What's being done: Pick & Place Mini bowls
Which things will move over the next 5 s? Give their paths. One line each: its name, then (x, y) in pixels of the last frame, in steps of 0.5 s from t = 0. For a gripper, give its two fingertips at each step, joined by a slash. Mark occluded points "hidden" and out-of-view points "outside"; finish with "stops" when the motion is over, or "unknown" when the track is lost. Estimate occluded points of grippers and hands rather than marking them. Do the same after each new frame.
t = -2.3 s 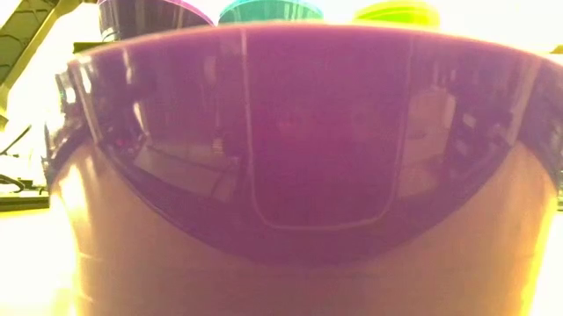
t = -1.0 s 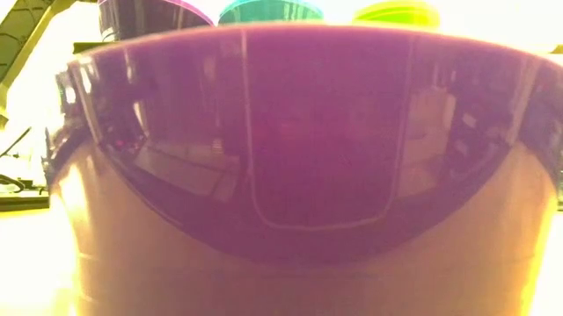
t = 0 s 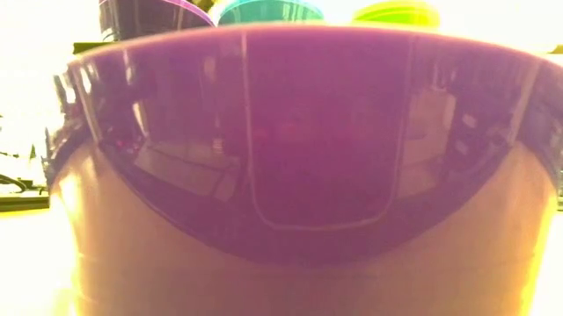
blue mini bowl: hidden hidden (268, 3) (269, 6) (269, 11) (269, 14) stops
left gripper: outside outside outside outside outside outside outside outside outside (224, 83)/(198, 83) (216, 75)/(189, 75)

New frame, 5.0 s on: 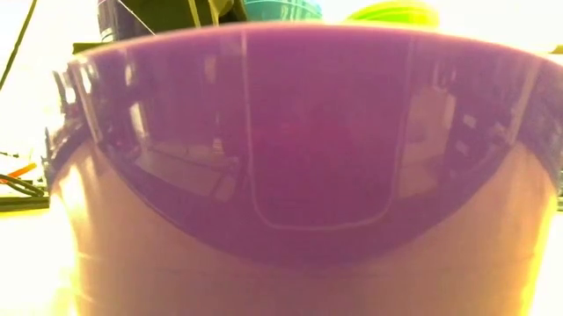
purple mini bowl: (310, 183) (310, 183) (310, 183) (310, 183) (310, 183) (310, 183) (282, 178) (212, 167) (146, 95) (132, 2) hidden
left gripper: (216, 75)/(189, 75) (198, 48)/(172, 48) (169, 35)/(139, 36) (139, 21)/(106, 24) (135, 70)/(93, 75) (162, 122)/(112, 126) (147, 135)/(115, 139) (98, 121)/(85, 126) (62, 63)/(54, 68) (66, 18)/(57, 22) outside

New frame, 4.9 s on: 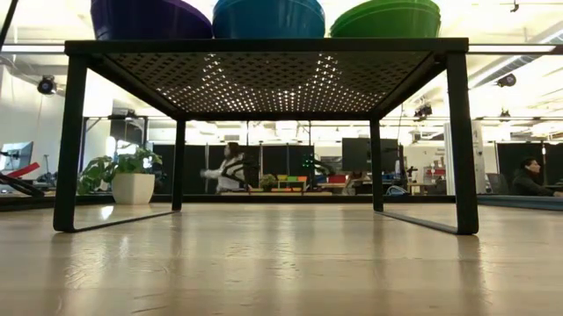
purple mini bowl: hidden hidden (172, 0) (154, 0) (147, 5) stops

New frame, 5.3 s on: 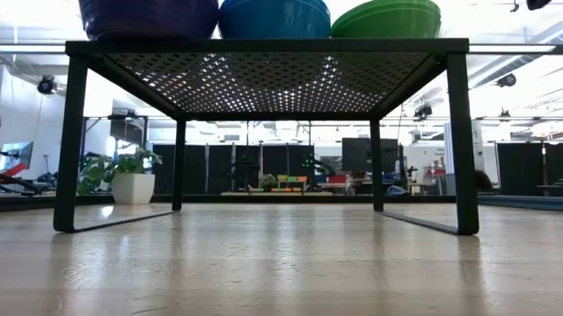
left gripper: outside outside outside outside outside outside outside (120, 26)/(116, 28) (131, 51)/(128, 52) (138, 67)/(135, 69) (141, 74)/(138, 76)
right gripper: outside outside outside outside outside outside outside (462, 18)/(464, 22) (446, 53)/(448, 57) (440, 77)/(441, 81) (435, 87)/(437, 92)

